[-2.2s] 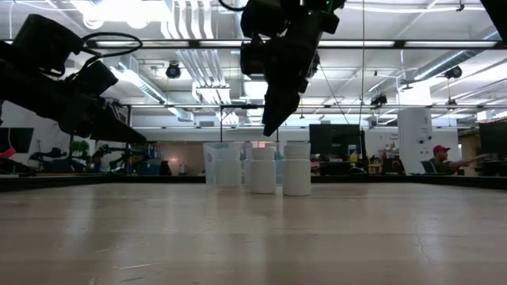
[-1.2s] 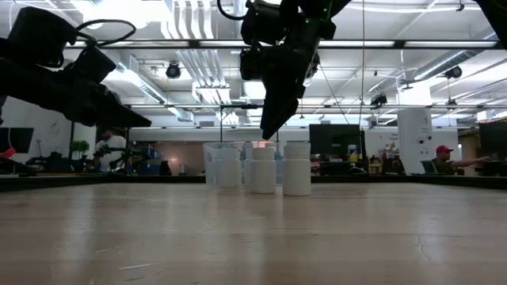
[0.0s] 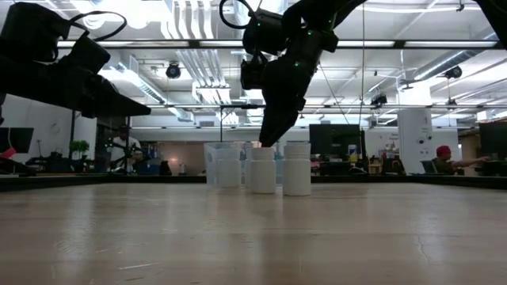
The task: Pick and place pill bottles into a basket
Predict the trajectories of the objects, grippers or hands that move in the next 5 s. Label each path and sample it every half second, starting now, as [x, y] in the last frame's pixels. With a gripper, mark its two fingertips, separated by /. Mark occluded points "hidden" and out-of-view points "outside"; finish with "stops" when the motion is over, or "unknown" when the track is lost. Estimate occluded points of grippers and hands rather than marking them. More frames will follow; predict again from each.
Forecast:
white pill bottle: [263, 170] [263, 170] [263, 170] [263, 170] [259, 148] [251, 111] [266, 116] [274, 133] [276, 152] [281, 163] [283, 166]
robot's right gripper: [263, 143]/[264, 151] [261, 146]/[263, 153] [259, 151]/[261, 157] [260, 153]/[261, 156] [259, 146]/[259, 150] [245, 93]/[247, 99] [262, 102]/[265, 106] [270, 119]/[273, 122] [273, 137]/[275, 140] [277, 150]/[279, 152] [279, 155]/[281, 157]

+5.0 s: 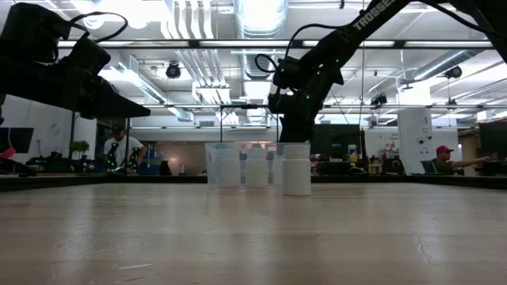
robot's right gripper: [279, 155]/[281, 157] [278, 154]/[282, 158] [276, 146]/[280, 151] [280, 126]/[282, 134] [280, 107]/[276, 118] [281, 115]/[279, 123] [289, 120]/[286, 129] [303, 140]/[297, 145] [301, 146]/[295, 151] [302, 152]/[295, 157] [298, 155]/[292, 159]

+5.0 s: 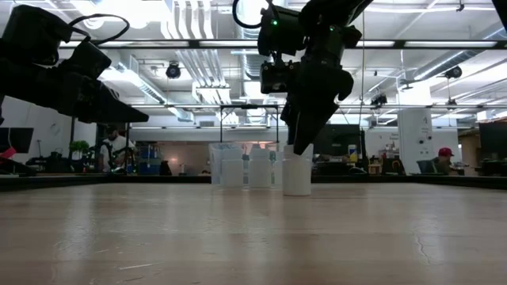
white pill bottle: [297, 170] [297, 170] [286, 137] [281, 114] [288, 130] [288, 143] [289, 151] [287, 140] [287, 116] [287, 101] [287, 112]
robot's right gripper: [298, 155]/[292, 159] [294, 155]/[290, 157] [280, 120]/[278, 123] [277, 99]/[277, 103] [282, 114]/[283, 117] [286, 134]/[286, 136] [286, 139]/[286, 142] [285, 130]/[286, 133] [285, 108]/[286, 113] [284, 78]/[286, 83] [278, 85]/[280, 90]

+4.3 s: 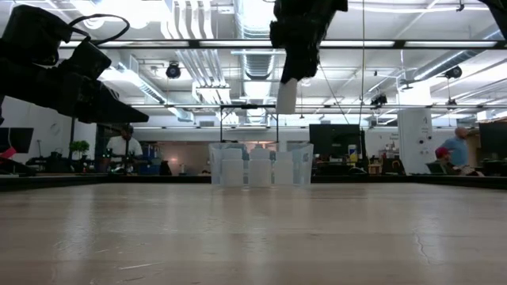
white pill bottle: [287, 96] [287, 108] [287, 120] [287, 131] [287, 151] [287, 163] [287, 166] stops
robot's left gripper: [147, 118]/[147, 118] [147, 118]/[147, 118] [147, 118]/[147, 118] [146, 119]/[146, 119] [146, 119]/[146, 119] [146, 119]/[146, 119] [146, 119]/[146, 119] [146, 119]/[146, 119] [146, 119]/[146, 119] [146, 117]/[146, 117] [143, 92]/[143, 92]
robot's right gripper: [283, 84]/[285, 89] [285, 83]/[287, 88] [282, 92]/[283, 98] [282, 118]/[283, 122] [282, 140]/[283, 143] [281, 149]/[282, 152] [283, 156]/[284, 158] [285, 157]/[286, 162] [276, 137]/[278, 143] [260, 76]/[260, 86] [288, 62]/[286, 71]

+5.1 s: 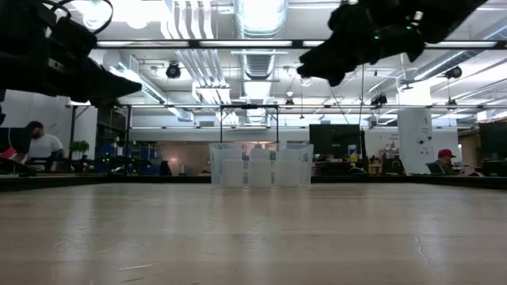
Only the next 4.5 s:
robot's left gripper: [140, 88]/[140, 88] [137, 91]/[137, 91] [136, 95]/[136, 95] [137, 101]/[137, 101] stops
robot's right gripper: [297, 61]/[295, 71] [331, 81]/[330, 88] [351, 97]/[351, 97] [354, 111]/[354, 111] [356, 81]/[356, 81] [365, 80]/[365, 80] [375, 82]/[375, 82] [384, 83]/[384, 83] [386, 82]/[386, 82] [384, 95]/[384, 95]

